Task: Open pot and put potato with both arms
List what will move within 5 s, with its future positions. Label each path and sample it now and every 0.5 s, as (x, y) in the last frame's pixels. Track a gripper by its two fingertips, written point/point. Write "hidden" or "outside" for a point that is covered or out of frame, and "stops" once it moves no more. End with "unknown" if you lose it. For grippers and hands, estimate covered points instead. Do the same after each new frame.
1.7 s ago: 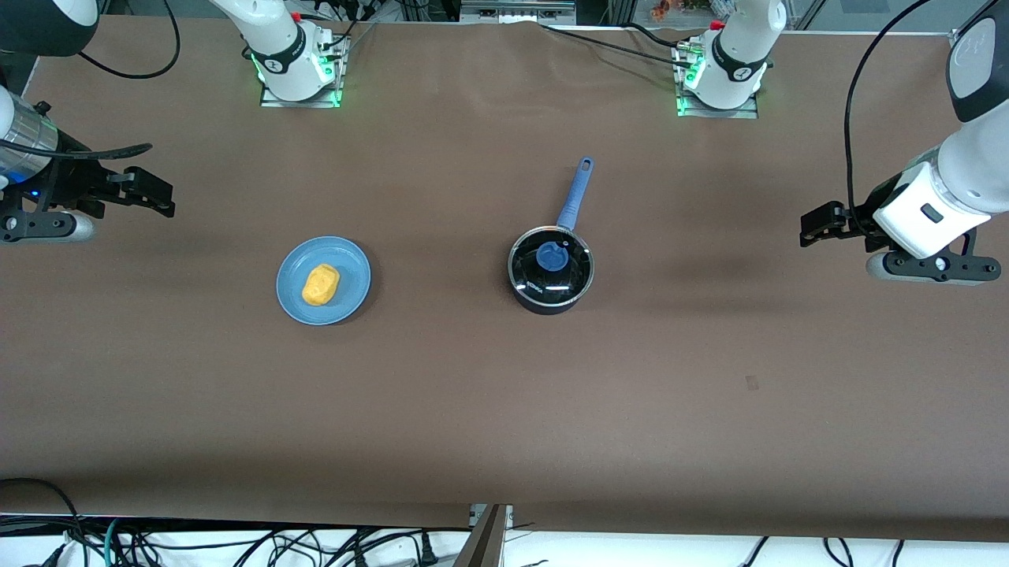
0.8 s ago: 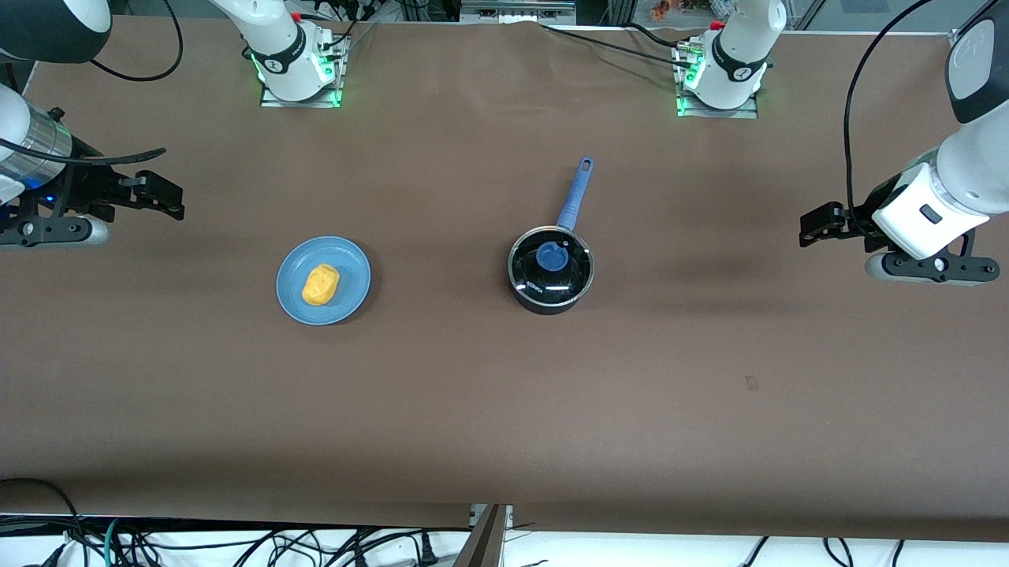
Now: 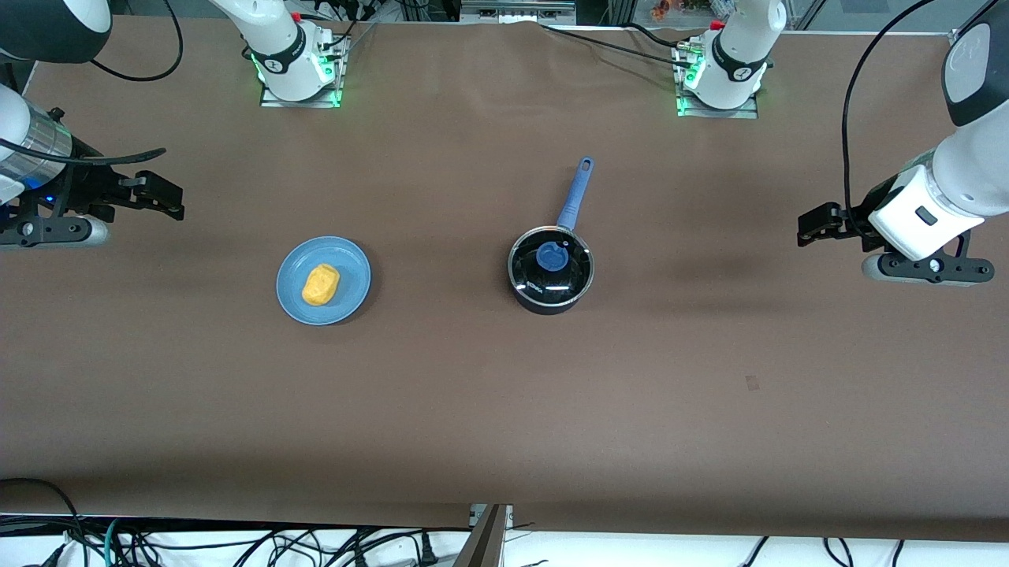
robot's left gripper: (801, 240)/(860, 245) (800, 240)/(860, 245) (795, 240)/(854, 243) (759, 241)/(817, 241) (693, 250)/(747, 244) (625, 265)/(671, 249) (583, 278)/(624, 255) (555, 291)/(589, 266) (540, 287)/(572, 263) (532, 278)/(564, 254) (534, 277)/(565, 253)
robot's right gripper: (116, 216)/(179, 214) (116, 216)/(179, 214) (116, 216)/(179, 214) (116, 216)/(179, 214) (116, 216)/(179, 214) (123, 223)/(185, 221) (154, 250)/(211, 247) (207, 287)/(259, 283) (271, 310)/(316, 312) (296, 304)/(339, 311) (295, 287)/(336, 300)

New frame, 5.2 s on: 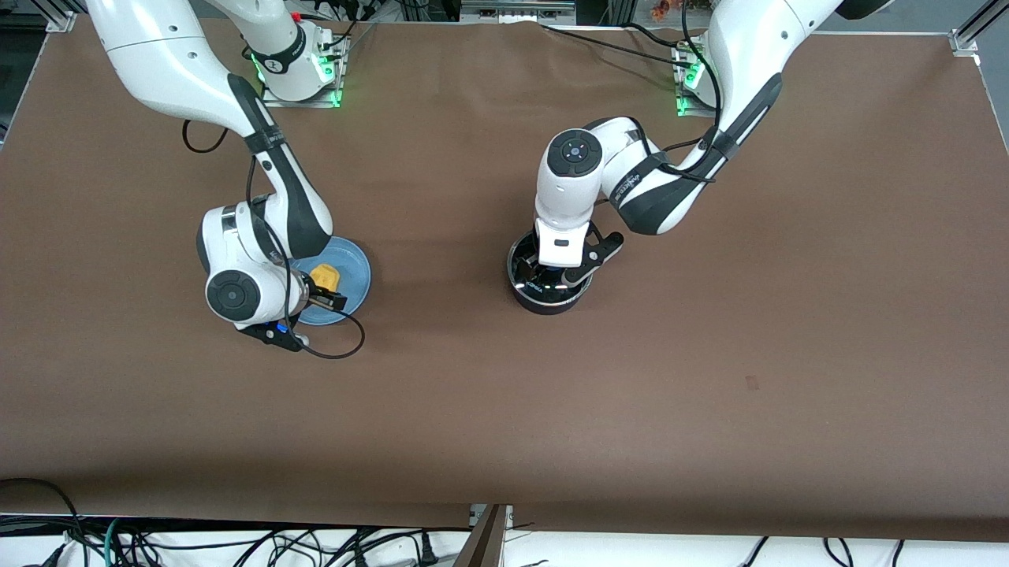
yellow potato: (320, 285) (320, 285) (320, 285) (322, 285) (323, 285) (323, 285) (325, 285) (325, 286) (324, 289) (333, 294) (384, 289)
glass lid with blue knob: (550, 266) (550, 266) (550, 266) (550, 266) (550, 266) (550, 266) (550, 266) (549, 268) (553, 270) (564, 279) (606, 292)
robot's left gripper: (535, 277)/(565, 252) (537, 274)/(568, 249) (537, 272)/(567, 247) (537, 268)/(566, 244) (528, 263)/(556, 239) (533, 269)/(560, 245) (534, 269)/(559, 247) (536, 268)/(556, 251) (539, 267)/(554, 254) (551, 280)/(566, 267) (581, 295)/(598, 283)
robot's right gripper: (295, 281)/(335, 297) (302, 279)/(338, 298) (305, 278)/(339, 296) (312, 281)/(334, 293) (312, 282)/(334, 294) (312, 282)/(334, 294) (313, 282)/(335, 294) (313, 282)/(335, 294) (312, 284)/(334, 296) (323, 292)/(346, 303) (375, 290)/(399, 301)

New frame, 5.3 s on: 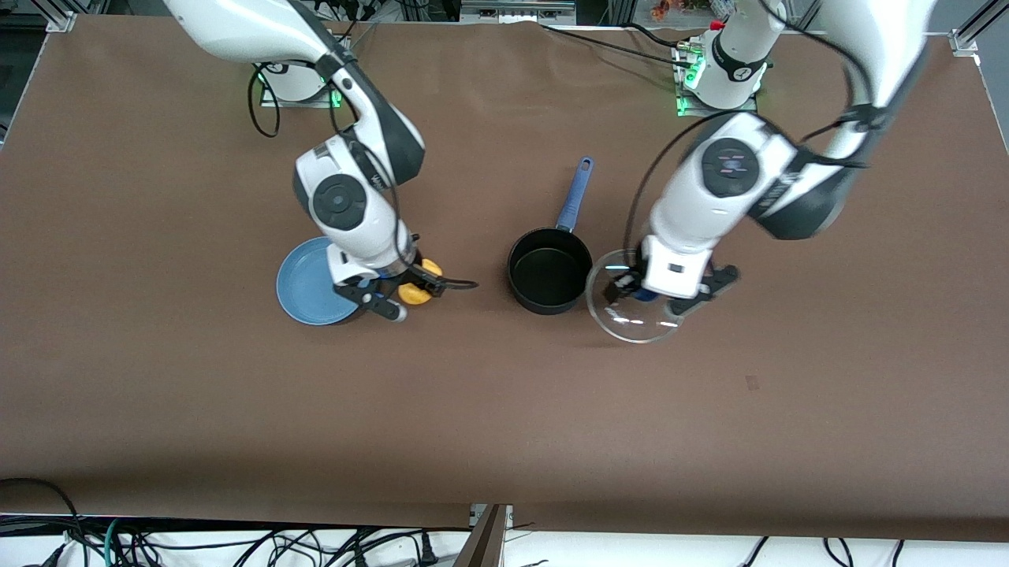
yellow potato: (419, 282) (490, 277) (535, 273) (553, 276) (564, 281) (537, 282) (528, 279) stops
glass lid with blue knob: (635, 296) (754, 310) (821, 320) (798, 315) (777, 311) (767, 307) (759, 305) stops
robot's left gripper: (621, 295)/(640, 284) (740, 308)/(762, 300) (807, 316)/(829, 311) (779, 312)/(799, 310) (767, 307)/(787, 304) (757, 300)/(777, 297) (748, 300)/(767, 297) (740, 300)/(774, 294) (740, 305)/(781, 298) (743, 318)/(785, 310) (758, 322)/(800, 312)
robot's right gripper: (409, 280)/(434, 292) (485, 275)/(507, 288) (529, 270)/(550, 283) (535, 264)/(557, 277) (526, 267)/(561, 289) (437, 286)/(484, 297) (310, 296)/(365, 292) (159, 277)/(219, 266) (100, 243)/(165, 237) (87, 222)/(152, 216) (93, 221)/(158, 215)

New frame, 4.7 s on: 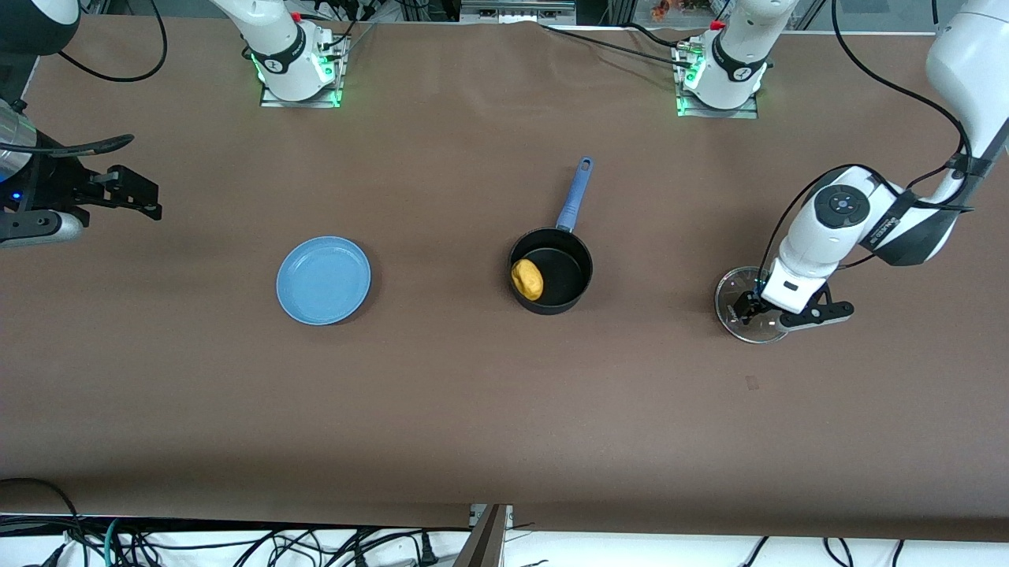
robot's left gripper: (746, 320)/(788, 312) (771, 320)/(814, 309) (781, 308)/(829, 294) (770, 279)/(828, 262) (808, 253)/(874, 239) (898, 254)/(971, 254) (959, 248)/outside (929, 245)/(1002, 251) (872, 251)/(935, 254) (849, 243)/(916, 241) (823, 217)/(887, 215)

